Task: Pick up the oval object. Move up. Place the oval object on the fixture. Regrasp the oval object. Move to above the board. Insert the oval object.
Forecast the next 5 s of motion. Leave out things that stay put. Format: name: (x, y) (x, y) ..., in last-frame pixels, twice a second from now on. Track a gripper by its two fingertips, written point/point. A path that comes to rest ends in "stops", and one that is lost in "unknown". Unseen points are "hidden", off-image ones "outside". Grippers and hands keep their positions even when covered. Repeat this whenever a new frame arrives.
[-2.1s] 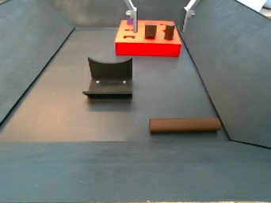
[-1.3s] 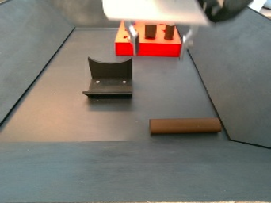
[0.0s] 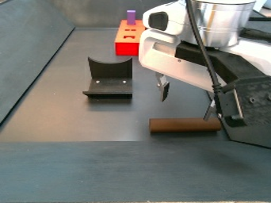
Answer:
long brown oval peg: (185, 125) (185, 125) (185, 125) (185, 125) (185, 125) (185, 125) (185, 125) (184, 123) (183, 116) (185, 111) (186, 106)
gripper: (166, 100)/(203, 116) (166, 103)/(198, 125) (167, 103)/(191, 127) (166, 101)/(183, 128) (168, 100)/(179, 127) (170, 103)/(181, 131) (170, 107)/(180, 134) (172, 114)/(178, 130) (173, 116)/(178, 128) (173, 114)/(178, 126) (175, 105)/(180, 117)

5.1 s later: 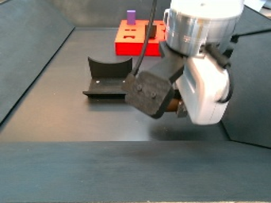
long brown oval peg: (186, 105) (191, 90) (196, 73) (197, 52) (168, 32) (141, 23) (120, 19) (109, 17) (108, 16) (109, 19) (109, 40)
gripper: (176, 102)/(181, 114) (178, 89)/(183, 102) (182, 73)/(188, 85) (187, 50)/(195, 61) (155, 33)/(164, 40) (131, 24)/(143, 30) (112, 22)/(126, 26) (98, 19)/(114, 23) (99, 18)/(116, 20) (100, 18)/(117, 18) (103, 44)/(118, 43)

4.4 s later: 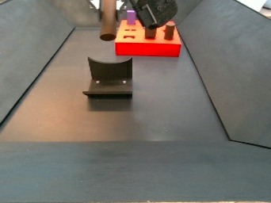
long brown oval peg: (109, 15) (109, 36) (110, 56) (110, 65) stops
gripper: (100, 18)/(117, 18) (103, 38)/(118, 38) (103, 64)/(117, 63) (94, 68)/(123, 68) (89, 47)/(122, 46) (95, 35)/(130, 33) (115, 35)/(150, 34) (137, 42)/(169, 43) (139, 42)/(166, 46) (141, 45)/(164, 49) (143, 47)/(160, 48)

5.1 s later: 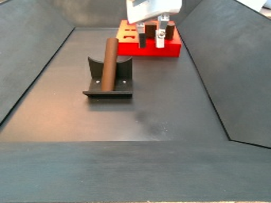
long brown oval peg: (110, 65) (110, 65) (110, 65) (110, 65) (110, 65) (110, 65) (110, 65) (109, 62) (103, 48) (94, 30) (81, 8)
gripper: (143, 48)/(159, 47) (146, 49)/(153, 41) (152, 52)/(152, 40) (152, 52)/(153, 40) (146, 51)/(149, 39) (133, 52)/(133, 39) (123, 52)/(120, 39) (115, 52)/(110, 40) (109, 38)/(107, 30) (100, 11)/outside outside

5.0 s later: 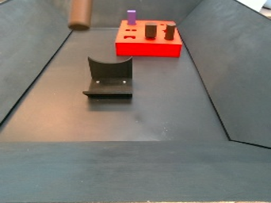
long brown oval peg: (81, 8) hidden hidden hidden hidden hidden hidden (152, 2) (151, 5) (150, 8) (150, 10)

